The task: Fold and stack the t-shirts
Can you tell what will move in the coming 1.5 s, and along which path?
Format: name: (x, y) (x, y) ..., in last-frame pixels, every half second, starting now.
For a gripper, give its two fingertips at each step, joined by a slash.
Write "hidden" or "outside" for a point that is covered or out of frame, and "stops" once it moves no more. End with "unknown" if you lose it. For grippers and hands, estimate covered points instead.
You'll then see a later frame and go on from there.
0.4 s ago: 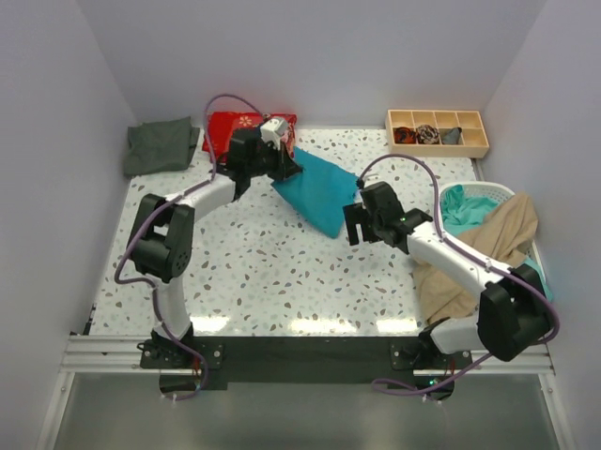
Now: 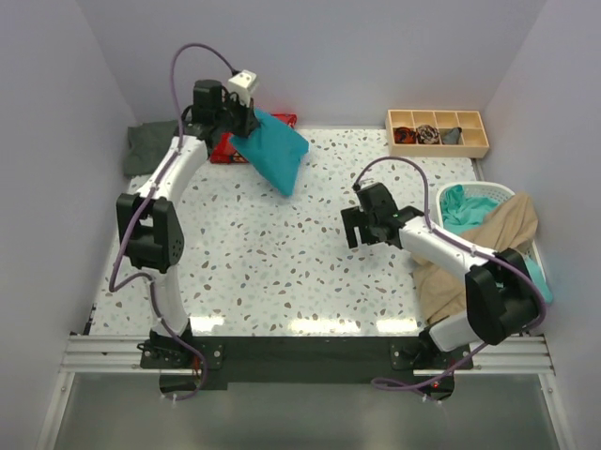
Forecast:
folded teal t-shirt: (273, 151) (188, 125) (172, 138) (168, 144)
robot's left gripper: (258, 123)/(258, 123) (169, 96)/(169, 96) (144, 122)/(144, 122) (121, 135)/(151, 134)
robot's right gripper: (352, 240)/(380, 233) (343, 241)/(369, 233) (335, 243)/(361, 236) (331, 241)/(356, 234)

